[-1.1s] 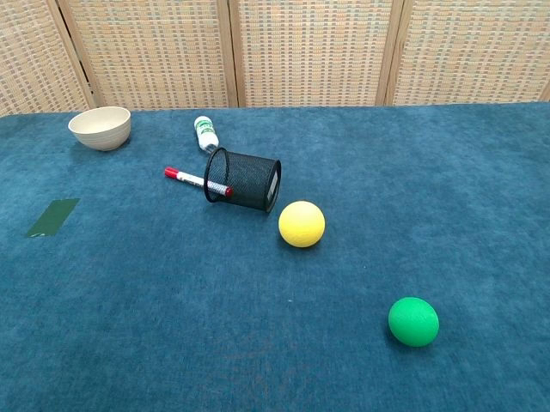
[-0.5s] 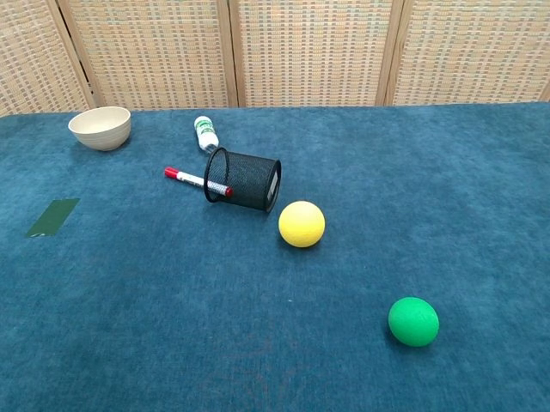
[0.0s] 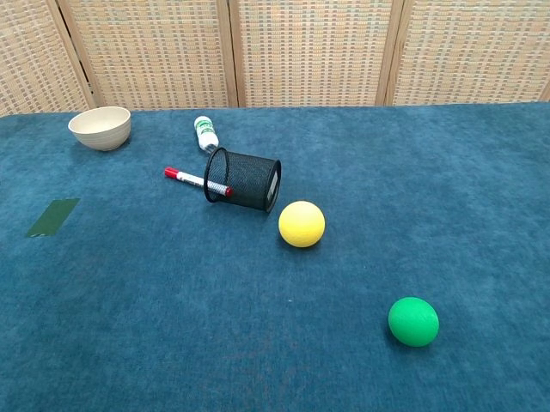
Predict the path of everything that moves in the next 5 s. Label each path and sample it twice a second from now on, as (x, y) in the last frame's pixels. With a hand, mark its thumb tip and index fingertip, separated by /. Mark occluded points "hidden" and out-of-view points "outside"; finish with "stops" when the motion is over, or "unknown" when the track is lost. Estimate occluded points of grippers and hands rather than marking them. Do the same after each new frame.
dark green tape strip: (53, 217) (53, 217) (53, 217) (54, 217) (54, 216) (55, 215) (55, 215) (55, 215) (55, 215) (56, 213) (57, 205)
five-fingered robot hand: outside (13, 221)/(18, 202) (27, 235)/(31, 216) (34, 238)/(38, 218) (39, 221)/(42, 202) (40, 211)/(41, 191) (38, 227)/(40, 210) (40, 230)/(45, 216) (40, 230)/(42, 221) (41, 228)/(37, 223) (45, 212)/(42, 208)

